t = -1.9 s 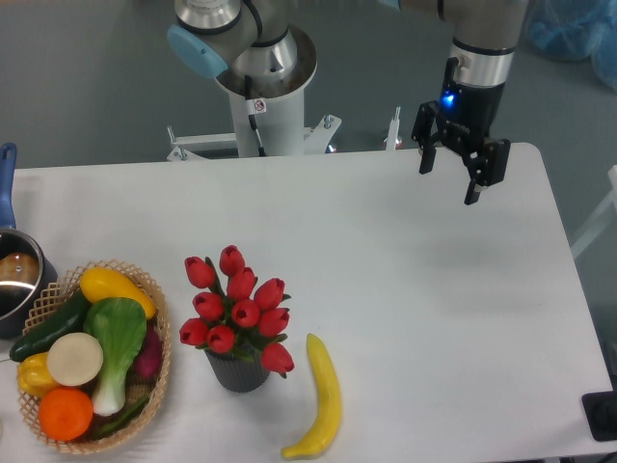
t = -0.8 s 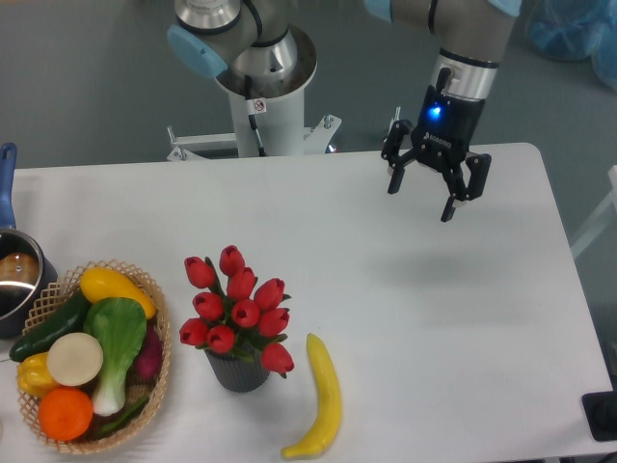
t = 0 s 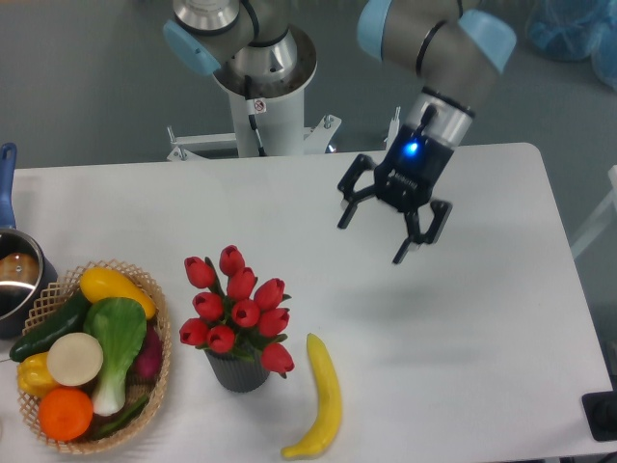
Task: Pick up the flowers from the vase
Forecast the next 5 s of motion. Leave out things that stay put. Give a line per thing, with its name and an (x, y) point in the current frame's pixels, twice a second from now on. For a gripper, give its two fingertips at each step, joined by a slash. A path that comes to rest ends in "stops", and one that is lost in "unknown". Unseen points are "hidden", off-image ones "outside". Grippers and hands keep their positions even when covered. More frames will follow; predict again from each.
gripper: (396, 258)/(345, 226) (345, 309)/(301, 268) (319, 314)/(276, 269) (299, 324)/(260, 277) (275, 333)/(239, 285) (264, 336)/(229, 288) (256, 341)/(223, 291) (254, 349)/(221, 298) (262, 360)/(229, 309) stops

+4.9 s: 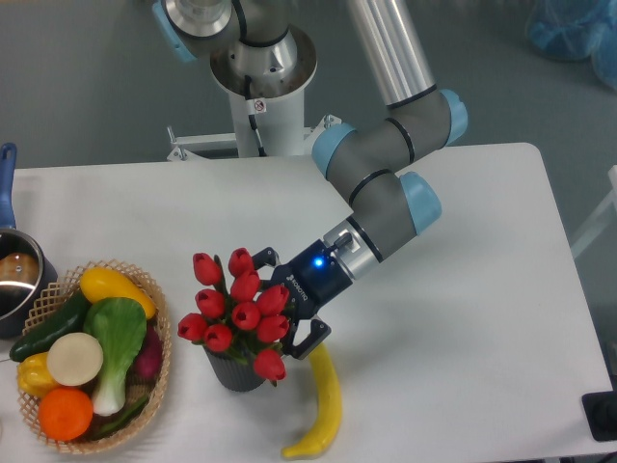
red tulip bouquet: (236, 317) (235, 317) (233, 318) (229, 320) (225, 321) (223, 314) (220, 301) (216, 286) (216, 270) (216, 239) (207, 202)
gripper: (254, 360)/(222, 308) (251, 357)/(218, 305) (242, 355)/(213, 308) (235, 349)/(214, 315) (230, 346)/(213, 317) (228, 343)/(212, 317) (220, 330)/(203, 303) (218, 317)/(201, 290) (219, 308)/(202, 280) (220, 279)/(200, 250) (212, 251)/(192, 222)

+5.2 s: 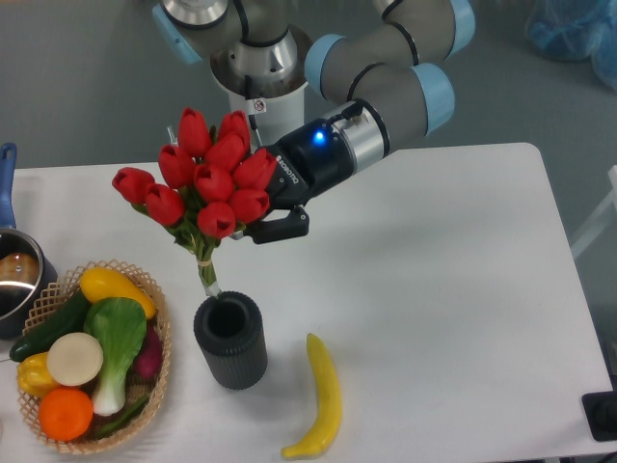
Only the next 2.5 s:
red tulip bouquet: (201, 187) (261, 183) (361, 185) (427, 191) (440, 195) (453, 200)
gripper: (206, 239)/(185, 209) (213, 218)/(191, 188) (376, 235)/(346, 215) (439, 236)/(406, 220) (451, 238)/(418, 223) (450, 237)/(417, 222)

